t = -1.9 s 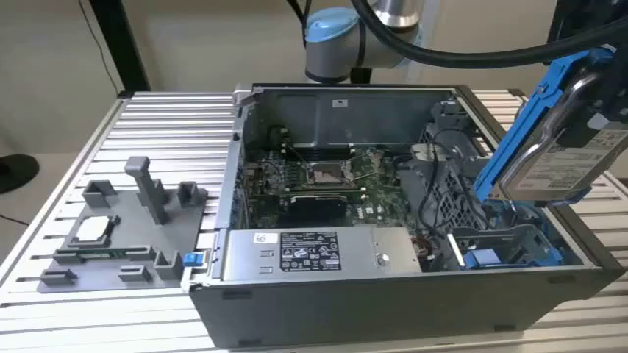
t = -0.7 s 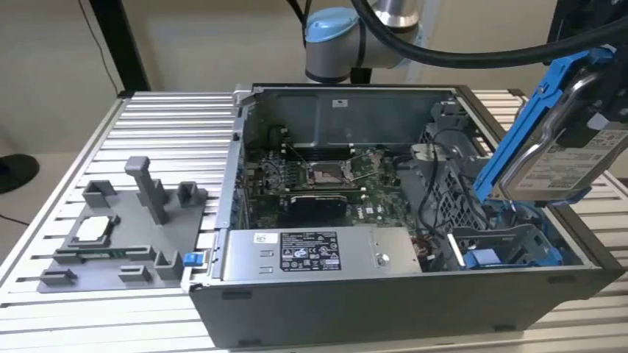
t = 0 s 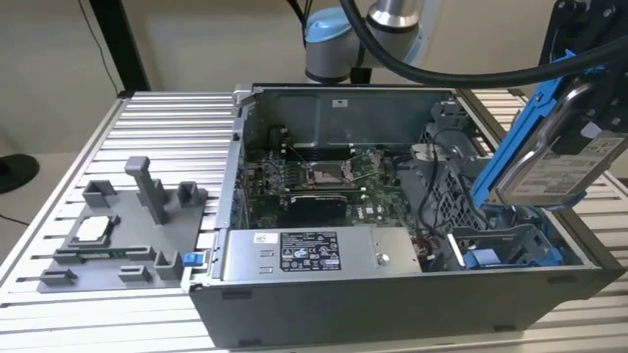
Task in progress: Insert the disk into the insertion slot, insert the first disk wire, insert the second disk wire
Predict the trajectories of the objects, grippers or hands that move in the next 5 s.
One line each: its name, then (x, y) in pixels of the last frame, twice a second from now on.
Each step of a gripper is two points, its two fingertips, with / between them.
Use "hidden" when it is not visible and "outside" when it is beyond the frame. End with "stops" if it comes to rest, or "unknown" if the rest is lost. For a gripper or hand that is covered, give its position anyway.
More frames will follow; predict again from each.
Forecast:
hard disk in blue caddy: (561, 139) (556, 146) (552, 152) (548, 158) (543, 163) (539, 168) (535, 175) (532, 180) (531, 185) (529, 189) (528, 192)
gripper: (554, 141)/(554, 141) (551, 149)/(551, 149) (545, 156)/(545, 156) (541, 163)/(541, 163) (538, 168)/(538, 168) (534, 173)/(534, 173) (529, 179)/(529, 179) (527, 185)/(527, 185) (527, 190)/(527, 190) (523, 196)/(523, 196) (520, 201)/(520, 201)

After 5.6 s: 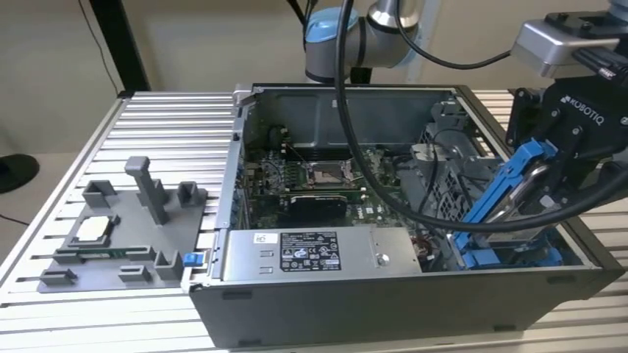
hard disk in blue caddy: (527, 195) (529, 195) (531, 194) (531, 195) (529, 198) (523, 203) (514, 213) (504, 227) (492, 247) (488, 255) (488, 255)
gripper: (519, 202)/(519, 202) (521, 198)/(521, 198) (523, 197)/(523, 197) (528, 198)/(528, 198) (527, 201)/(527, 201) (525, 205)/(525, 205) (524, 206)/(524, 206) (506, 170)/(559, 231) (508, 168)/(561, 229) (514, 157)/(571, 218) (508, 154)/(563, 213)

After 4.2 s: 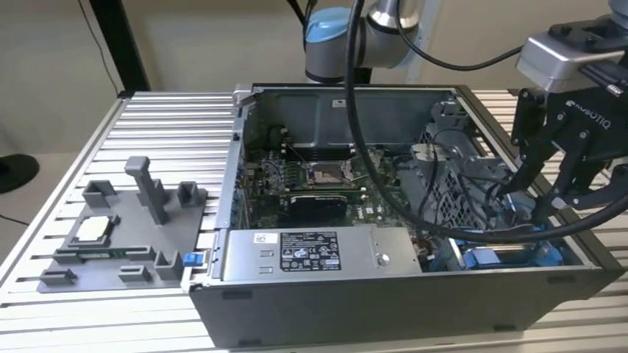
gripper: (510, 164)/(565, 224) (514, 156)/(571, 216) (503, 151)/(557, 210) (496, 149)/(549, 204) (494, 151)/(548, 204) (493, 154)/(548, 207) (491, 155)/(546, 207) (509, 186)/(509, 186) stops

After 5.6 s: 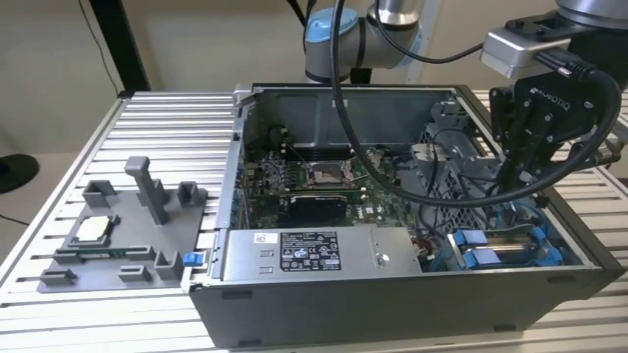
gripper: (508, 185)/(508, 185) (511, 188)/(511, 188) (516, 193)/(516, 193) stops

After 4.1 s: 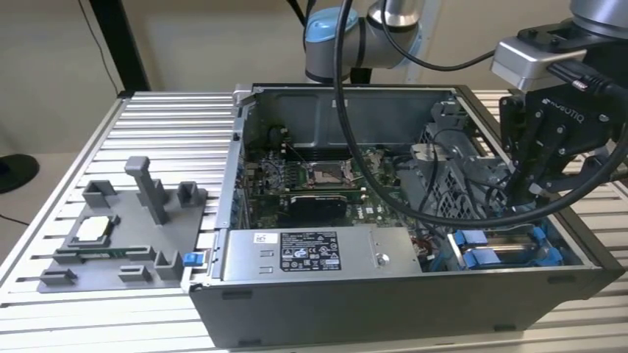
gripper: (517, 196)/(517, 196) (517, 196)/(517, 196) (516, 197)/(516, 197) (516, 198)/(516, 198) (515, 199)/(515, 199) (515, 199)/(515, 199) (514, 200)/(514, 200) (513, 202)/(513, 202) (512, 204)/(512, 204) (511, 206)/(511, 206) (509, 208)/(509, 208)

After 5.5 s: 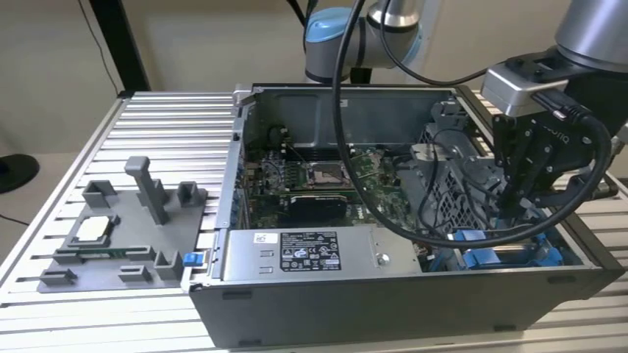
gripper: (510, 209)/(510, 209) (510, 209)/(510, 209) (514, 210)/(514, 210) (522, 209)/(522, 209) (522, 210)/(522, 210) (520, 210)/(520, 210) (515, 203)/(515, 203) (519, 209)/(519, 209) (523, 215)/(523, 215) stops

